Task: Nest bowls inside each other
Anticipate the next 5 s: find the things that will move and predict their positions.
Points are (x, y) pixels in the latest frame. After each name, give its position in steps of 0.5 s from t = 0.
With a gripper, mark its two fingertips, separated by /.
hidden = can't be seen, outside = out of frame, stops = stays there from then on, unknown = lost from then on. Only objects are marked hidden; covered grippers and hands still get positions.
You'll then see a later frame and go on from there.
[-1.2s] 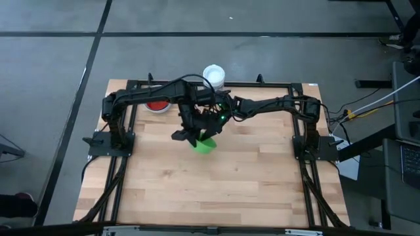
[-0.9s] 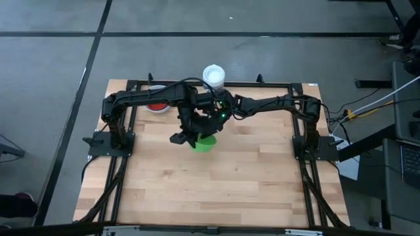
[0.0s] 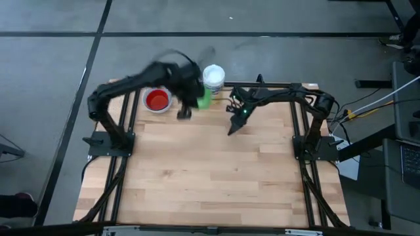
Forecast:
green bowl: (199, 98) (163, 70) (157, 98) stops
robot's left gripper: (198, 111)/(198, 111) (170, 79)/(170, 79) (166, 102)/(166, 102) (162, 105)/(162, 105) (163, 105)/(163, 105) (167, 104)/(168, 105) (164, 101)/(168, 105) (167, 102)/(168, 103) (164, 97)/(167, 101) (183, 96)/(185, 99) (162, 65)/(163, 70)
robot's right gripper: (228, 135)/(229, 134) (227, 143)/(228, 142) (225, 137)/(225, 136) (218, 132)/(219, 132) (216, 130)/(216, 130) (216, 131)/(216, 131) (216, 132)/(216, 131) (216, 131)/(216, 131) (216, 131)/(216, 131) (214, 130)/(214, 129) (228, 100)/(224, 95)

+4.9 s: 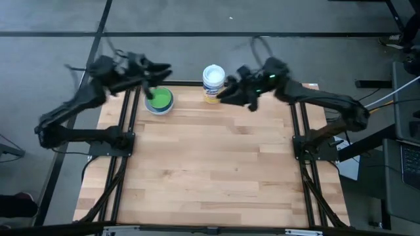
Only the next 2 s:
robot's left gripper: (173, 66)/(174, 71) (117, 57)/(117, 63) (123, 83)/(123, 89) (74, 106)/(73, 113) (73, 101)/(73, 107)
robot's right gripper: (219, 103)/(216, 99) (284, 82)/(282, 75) (299, 99)/(297, 94) (330, 113)/(329, 107) (349, 117)/(349, 110)

